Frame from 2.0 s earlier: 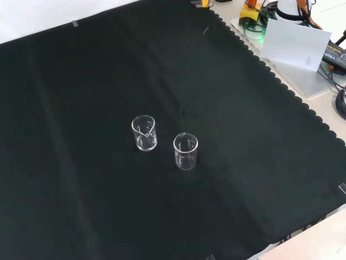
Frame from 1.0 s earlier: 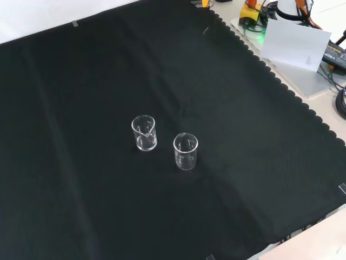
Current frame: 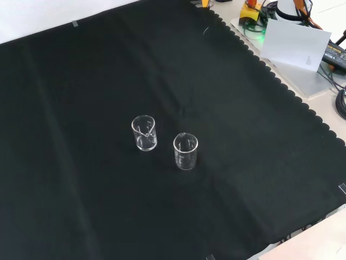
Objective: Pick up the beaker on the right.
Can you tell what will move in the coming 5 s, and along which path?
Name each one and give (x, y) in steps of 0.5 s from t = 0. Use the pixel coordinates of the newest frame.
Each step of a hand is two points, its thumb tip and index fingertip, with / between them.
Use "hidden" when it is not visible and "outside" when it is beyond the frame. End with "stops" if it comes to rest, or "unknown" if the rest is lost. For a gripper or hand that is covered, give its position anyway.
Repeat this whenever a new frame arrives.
white robot hand: outside outside outside (161, 30)/(121, 24) (165, 49)/(125, 47) (167, 74)/(126, 75) (165, 92)/(124, 97) (160, 102)/(118, 108) (162, 107)/(120, 115) (163, 112)/(121, 122) (162, 117)/(121, 126)

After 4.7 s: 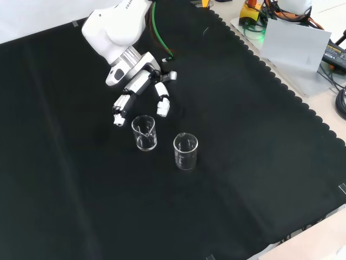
white robot hand: (162, 114)/(120, 124) (163, 118)/(121, 128) (163, 121)/(122, 131) (163, 124)/(122, 133) (163, 127)/(123, 136) (162, 130)/(123, 139) (161, 129)/(122, 138) (161, 130)/(124, 140) (162, 133)/(126, 142) (160, 135)/(132, 144) (159, 139)/(137, 145)

